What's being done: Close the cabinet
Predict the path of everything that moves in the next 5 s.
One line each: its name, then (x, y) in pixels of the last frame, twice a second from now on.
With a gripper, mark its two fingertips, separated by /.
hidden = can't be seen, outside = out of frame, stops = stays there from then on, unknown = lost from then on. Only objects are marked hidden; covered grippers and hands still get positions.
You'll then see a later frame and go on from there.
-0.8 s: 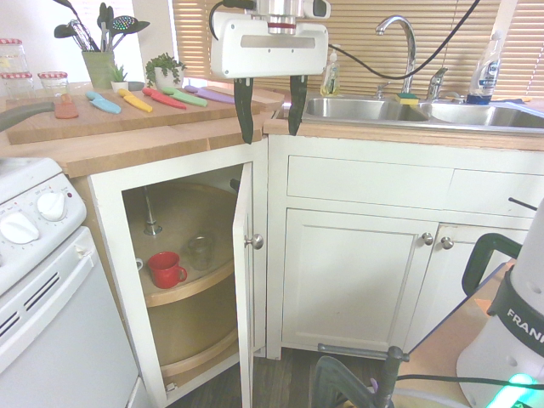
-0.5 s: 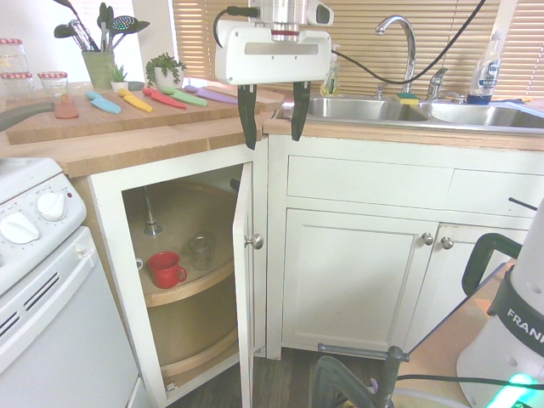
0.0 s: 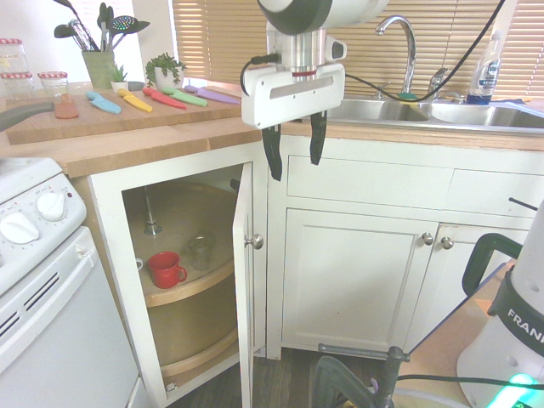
white cabinet door with silver knob: (245, 289) (245, 289) (245, 289) (244, 289) (244, 289) (244, 289) (244, 289) (242, 289) (223, 284) (203, 278) (198, 273)
robot gripper: (277, 180)/(314, 165) (270, 207)/(299, 189) (254, 224)/(276, 202) (254, 221)/(275, 199) (259, 217)/(273, 202) (264, 212)/(272, 205) (263, 209)/(267, 205) (253, 212)/(257, 210) (220, 204)/(224, 201) (187, 194)/(191, 192) (178, 193)/(182, 191)

